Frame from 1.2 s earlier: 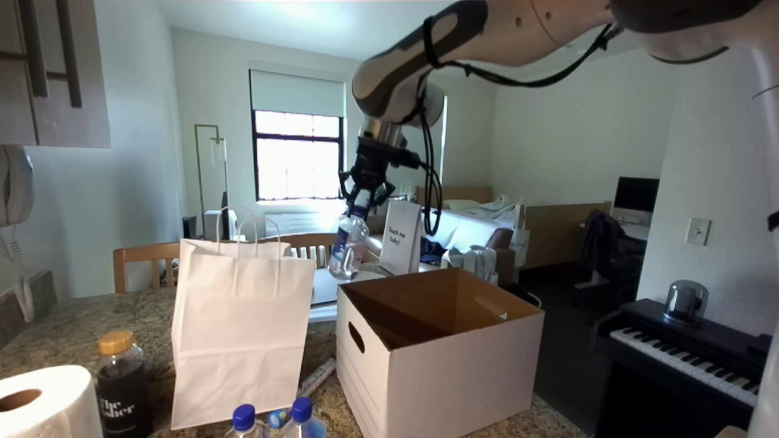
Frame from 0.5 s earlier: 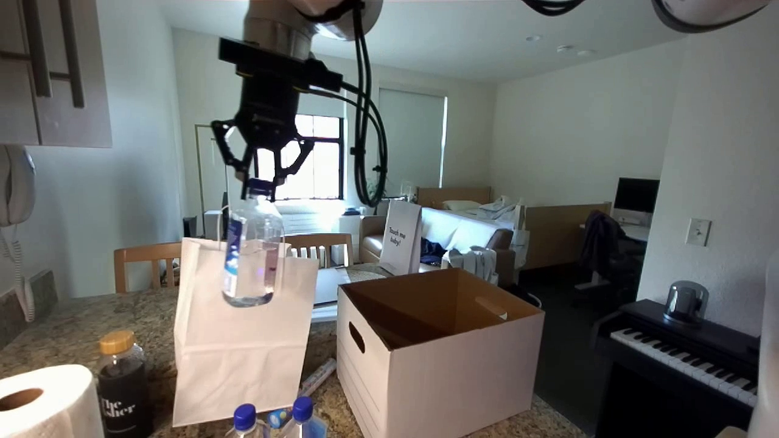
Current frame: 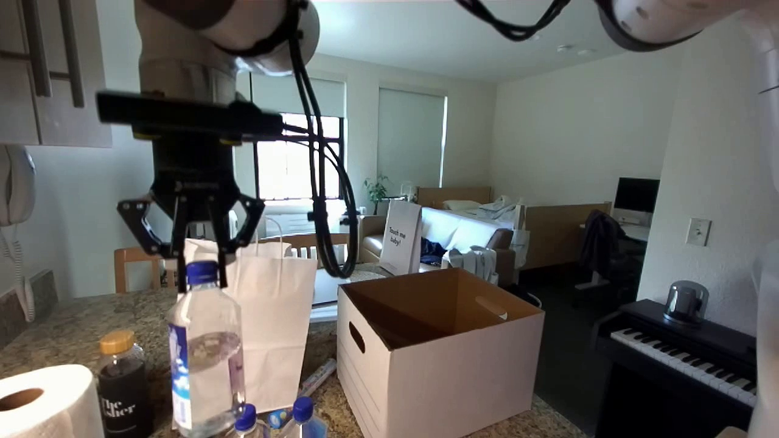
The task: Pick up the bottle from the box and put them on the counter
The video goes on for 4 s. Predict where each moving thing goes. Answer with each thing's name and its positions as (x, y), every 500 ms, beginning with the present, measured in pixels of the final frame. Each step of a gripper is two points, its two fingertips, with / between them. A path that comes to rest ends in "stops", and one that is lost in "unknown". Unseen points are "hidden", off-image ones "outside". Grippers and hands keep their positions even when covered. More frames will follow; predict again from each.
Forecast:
clear water bottle with blue cap: (207, 355) (199, 407) (195, 437) hidden hidden hidden hidden hidden hidden
gripper: (221, 283)/(188, 287) (206, 375)/(174, 383) outside outside outside outside (205, 374)/(127, 403) (250, 251)/(178, 254) (373, 212)/(322, 214)

